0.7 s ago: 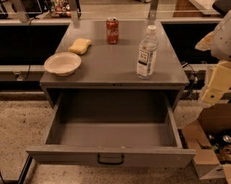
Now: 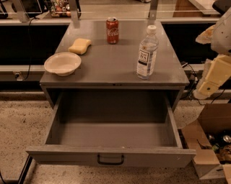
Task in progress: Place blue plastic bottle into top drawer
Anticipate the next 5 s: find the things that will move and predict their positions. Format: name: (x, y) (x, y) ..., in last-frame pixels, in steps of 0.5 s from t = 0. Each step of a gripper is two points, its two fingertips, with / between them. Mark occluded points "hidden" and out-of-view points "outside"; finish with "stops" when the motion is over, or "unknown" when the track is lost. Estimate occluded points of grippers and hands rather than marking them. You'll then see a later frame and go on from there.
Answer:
clear plastic bottle with white cap: (147, 53) (147, 53) (147, 53) (147, 53) (147, 53) (147, 53) (147, 53) (147, 53) (147, 53) (146, 54) (148, 61)
robot gripper: (197, 96)/(197, 40) (186, 73)/(194, 21) (170, 54)/(187, 8) (164, 53)/(180, 9) (151, 51)/(169, 13) (138, 51)/(160, 20) (135, 53)/(160, 25) (133, 53)/(158, 27) (133, 51)/(151, 33) (135, 47)/(146, 37) (138, 53)/(148, 43)

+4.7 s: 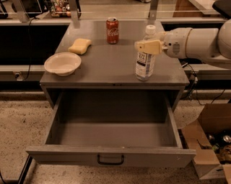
clear plastic bottle with white cap: (146, 54) (150, 64) (153, 74) (153, 84) (146, 93) (139, 102) (135, 107) (130, 112) (126, 118) (123, 120) (123, 120)
robot gripper: (136, 46)/(146, 37) (139, 57)/(148, 47) (143, 68)/(151, 56) (143, 79)/(150, 65) (137, 89)/(143, 76) (130, 100)/(135, 86) (126, 105)/(130, 92) (122, 111)/(125, 98) (118, 117)/(120, 104) (116, 120)/(117, 107) (115, 120)/(117, 107)

